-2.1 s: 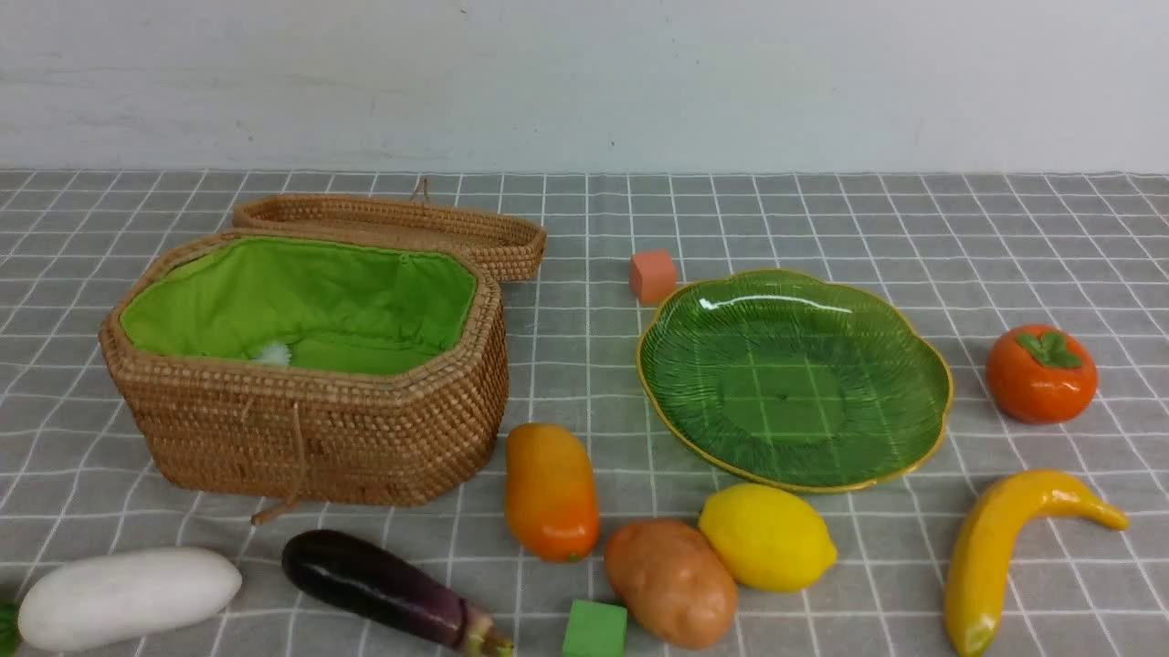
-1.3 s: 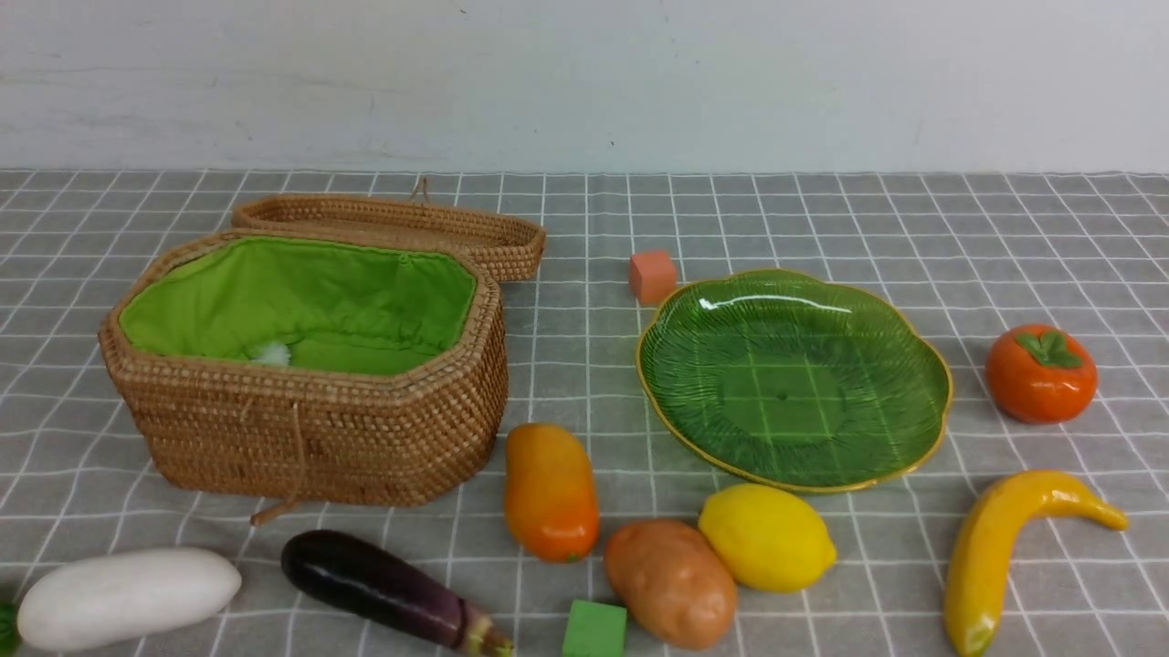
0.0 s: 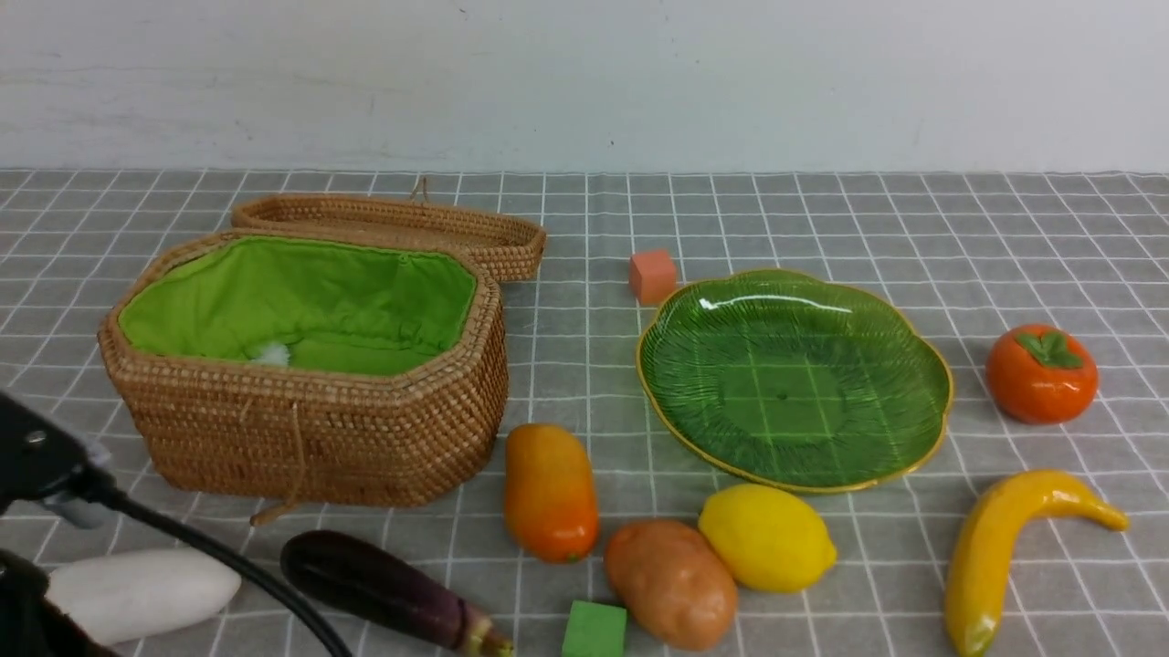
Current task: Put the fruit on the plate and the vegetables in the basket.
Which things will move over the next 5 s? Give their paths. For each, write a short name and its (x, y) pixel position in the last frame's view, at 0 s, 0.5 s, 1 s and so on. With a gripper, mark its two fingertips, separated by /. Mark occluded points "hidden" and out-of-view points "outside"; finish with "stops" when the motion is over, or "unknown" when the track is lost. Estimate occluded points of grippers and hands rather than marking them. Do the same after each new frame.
white radish: (121, 600) (121, 600) (121, 600) (106, 586) (196, 307) hidden hidden hidden (343, 350) stops
purple eggplant: (387, 589) (387, 589) (387, 589) (387, 589) (387, 589) (387, 589) (387, 589) (379, 593) (339, 566) (309, 379) (320, 303)
robot's left gripper: outside (111, 579)/(126, 607) (127, 551)/(148, 641) (89, 562)/(102, 642) (205, 181)/(237, 267) (282, 194)/(323, 288) (408, 517)/(408, 517) (455, 579)/outside (450, 618)/outside (417, 285)/(423, 336) (382, 217)/(409, 305)

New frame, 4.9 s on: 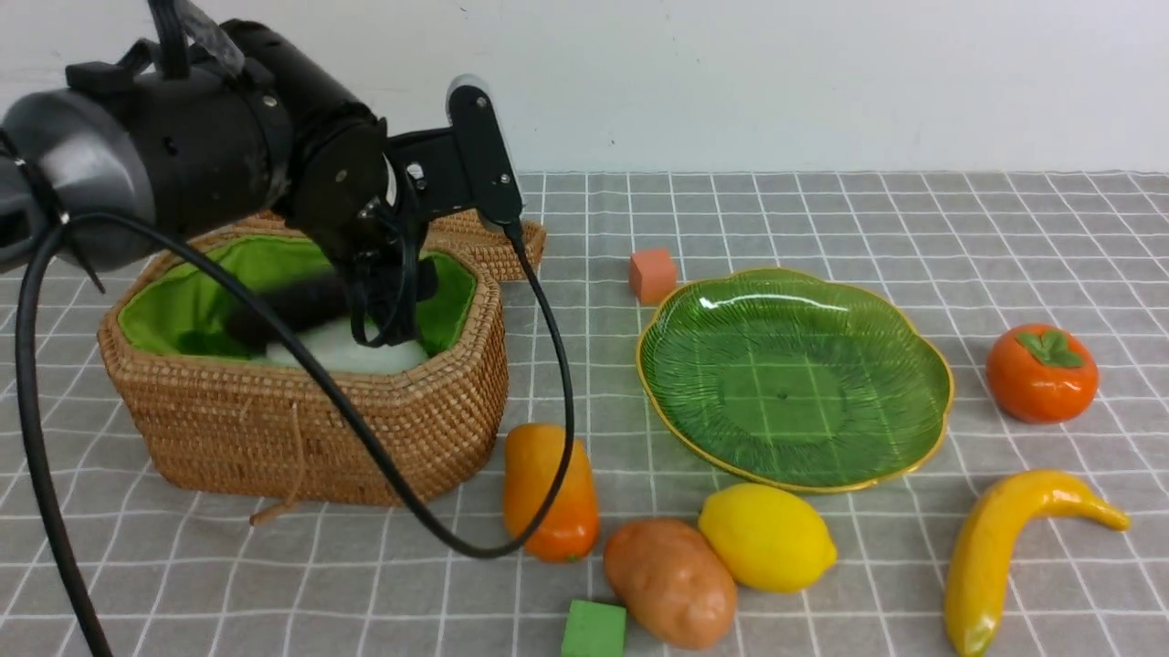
orange mango: (552, 491) (552, 491) (552, 491) (553, 492) (575, 472) (672, 379) (756, 365) (779, 365) (803, 365) hidden (859, 414)
robot's left gripper: (392, 223)/(411, 286) (454, 352)/(503, 376) (537, 506)/(591, 527) (529, 451)/(619, 480) (528, 480)/(601, 504) (667, 321)/(743, 353) (746, 352)/(813, 380) (730, 295)/(810, 324) (479, 25)/(479, 25) (15, 551)/(15, 551) outside
robot's right gripper: outside outside outside outside outside outside outside outside (1017, 596)/(1051, 579) (684, 591)/(724, 555) (629, 614)/(698, 541)

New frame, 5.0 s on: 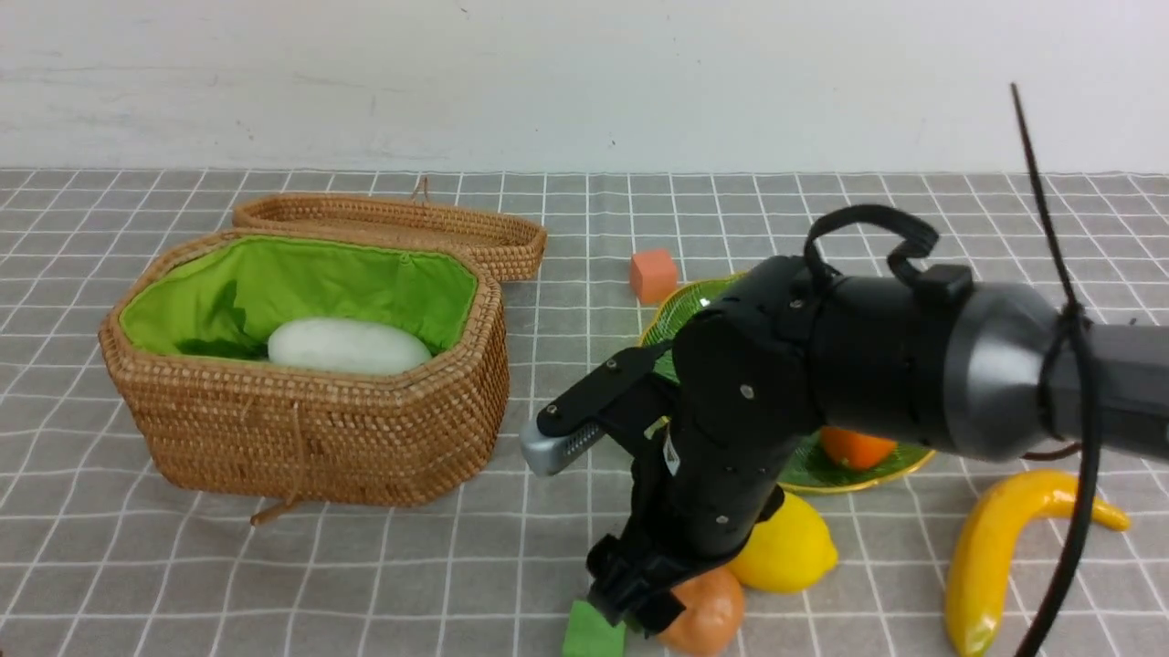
orange mango: (859, 414) hidden hidden hidden (840, 391) stops
brown potato: (678, 589) (672, 591) (668, 589) (631, 530) (546, 386) (393, 292) (340, 262) (349, 184) (364, 263) (361, 370) (349, 385)
robot's right gripper: (629, 614)/(698, 541) (634, 629)/(696, 556) (627, 633)/(686, 559) (627, 627)/(685, 555) (587, 528)/(660, 462) (288, 229)/(368, 173) (288, 315)/(362, 255) (347, 157)/(429, 92) (322, 267)/(407, 215) (371, 262)/(427, 211) (466, 272)/(500, 247)

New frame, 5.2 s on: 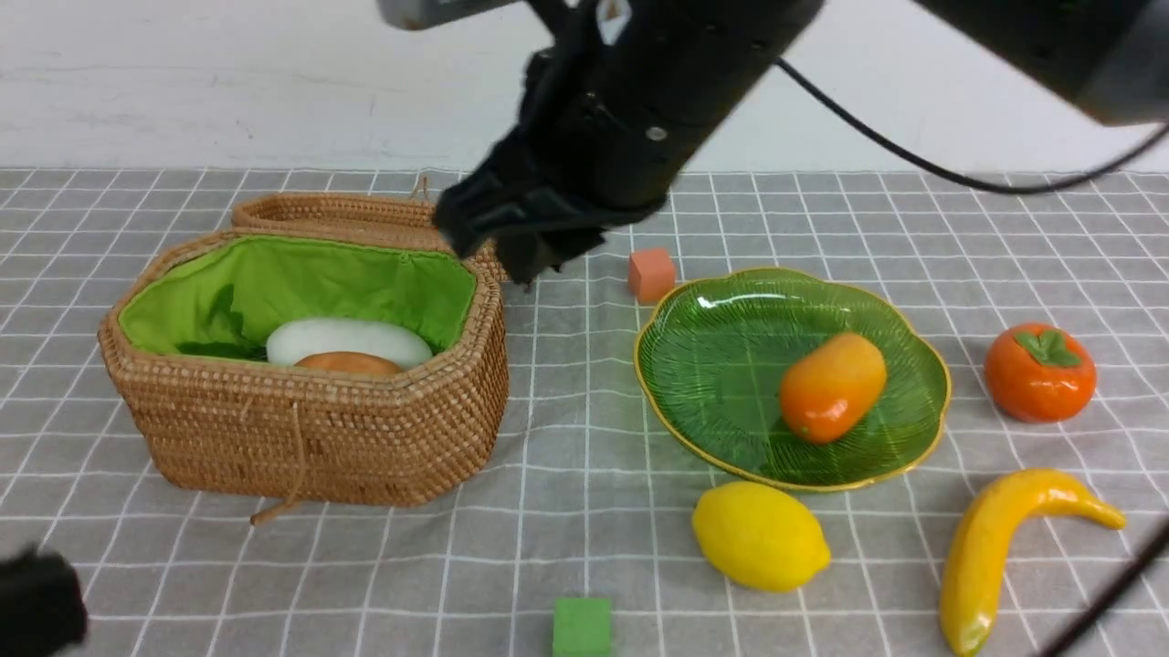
yellow lemon: (762, 535) (762, 535) (762, 535) (756, 538) (729, 555) (714, 538) (707, 470) (705, 373) (722, 352) stops
robot's left gripper: (73, 592)/(74, 593) outside outside outside outside outside (176, 536)/(180, 542) (181, 549)/(184, 555) (185, 567)/(188, 573) (189, 596)/(192, 603) (188, 595)/(192, 603)
robot's right gripper: (521, 259)/(552, 243) (835, 546)/(860, 516) (778, 536)/(830, 496) (737, 552)/(794, 484) (711, 594)/(765, 524) (683, 598)/(731, 533) (702, 351)/(774, 319) (692, 353)/(771, 325) (961, 463)/(1030, 460) (932, 554)/(1018, 572) (938, 574)/(989, 582)

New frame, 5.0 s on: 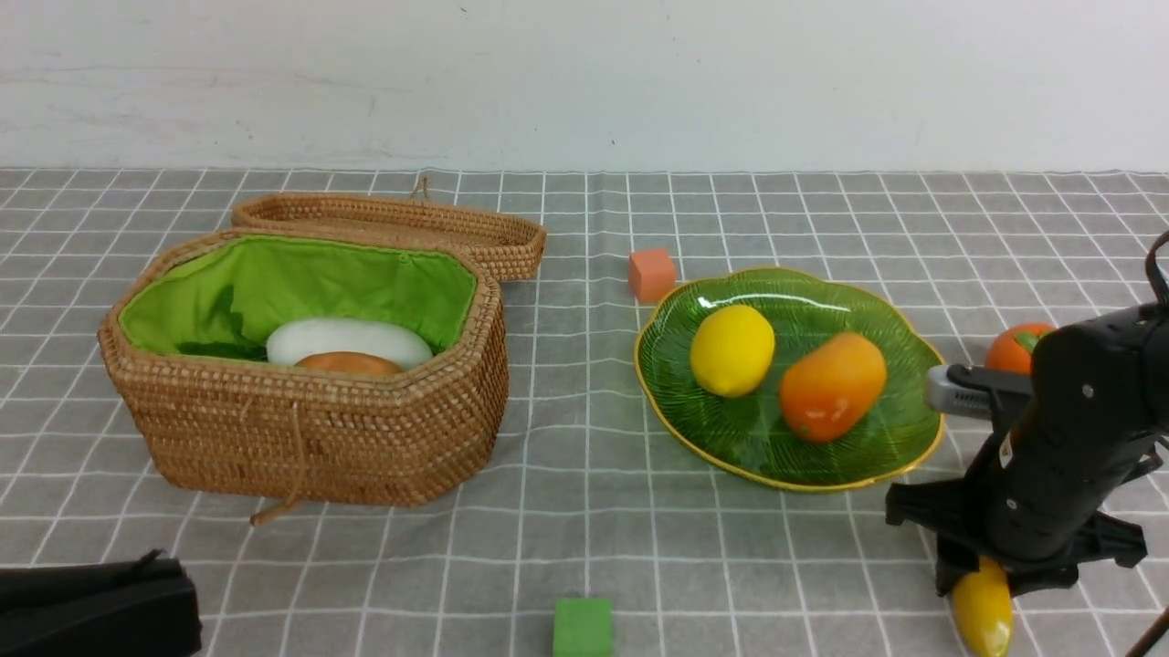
yellow banana: (999, 546) (859, 445) (750, 397) (754, 418) (760, 423) stops
red-orange persimmon: (1041, 372) (1041, 372) (1041, 372) (1041, 372) (1041, 372) (1041, 372) (1041, 372) (1032, 388) (1031, 405) (1046, 416) (1052, 411)
robot's left gripper: (188, 595)/(192, 603) (186, 591)/(190, 600) (184, 587)/(189, 596) (184, 587)/(188, 595) (184, 587)/(188, 595) (178, 546)/(183, 555) (175, 534)/(180, 543) (171, 513)/(175, 521) (170, 510)/(175, 518) (164, 498)/(169, 506) (163, 501)/(169, 510)
robot's right gripper: (938, 574)/(989, 582) (896, 427)/(926, 392) (786, 454)/(791, 415) (791, 453)/(798, 415) (814, 435)/(838, 377) (1054, 345)/(1111, 358) (1053, 325)/(1118, 362) (1028, 327)/(1088, 362) (967, 353)/(1026, 383) (1049, 317)/(1124, 340) (1034, 395)/(1110, 427)

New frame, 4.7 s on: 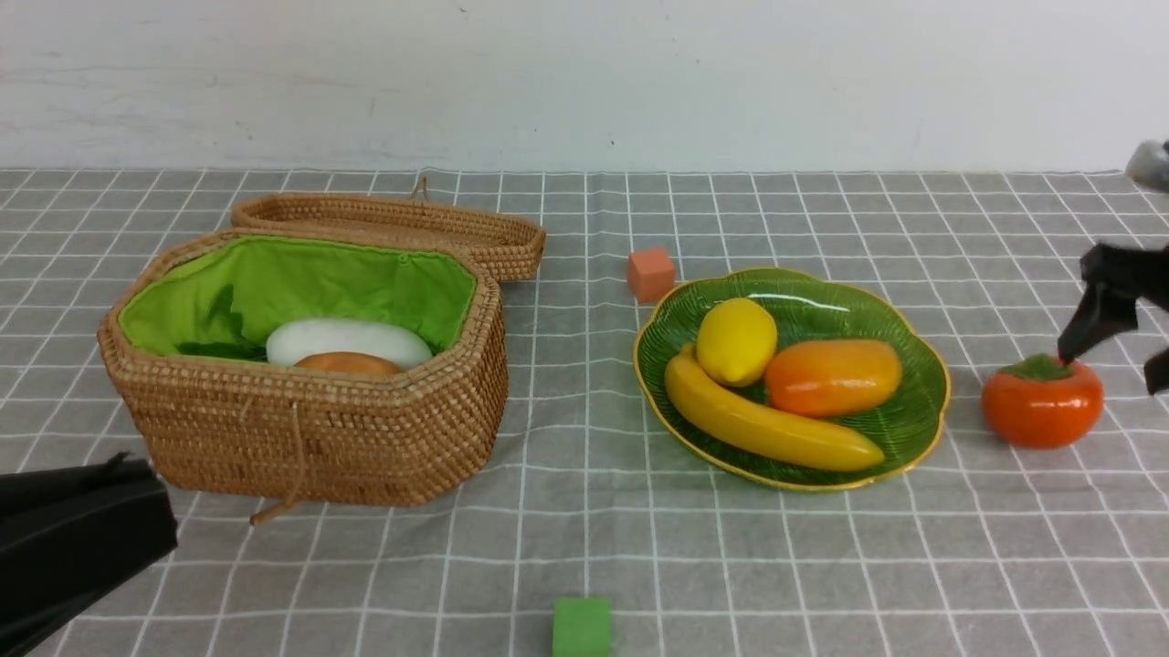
red-orange persimmon: (1043, 401) (1058, 418) (1050, 418) (1044, 415) (1014, 400) (1007, 383) (1009, 336) (885, 318) (829, 308) (837, 308) (821, 306)
robot's left gripper: (163, 497)/(168, 505) (165, 506)/(170, 515) (163, 504)/(168, 513) (163, 504)/(168, 513) (161, 498)/(167, 509) (161, 497)/(167, 508) (174, 474)/(181, 484) (257, 437)/(264, 445) (252, 439)/(260, 446) (209, 615)/(209, 615) (219, 631)/(219, 631)
robot's right gripper: (1064, 349)/(1144, 376) (1031, 393)/(1107, 426) (1066, 362)/(1145, 395) (1041, 397)/(1109, 437) (994, 383)/(1058, 420) (977, 380)/(1031, 405) (964, 279)/(1019, 296) (785, 285)/(837, 282) (866, 249)/(917, 242) (1155, 524)/(1156, 524) outside

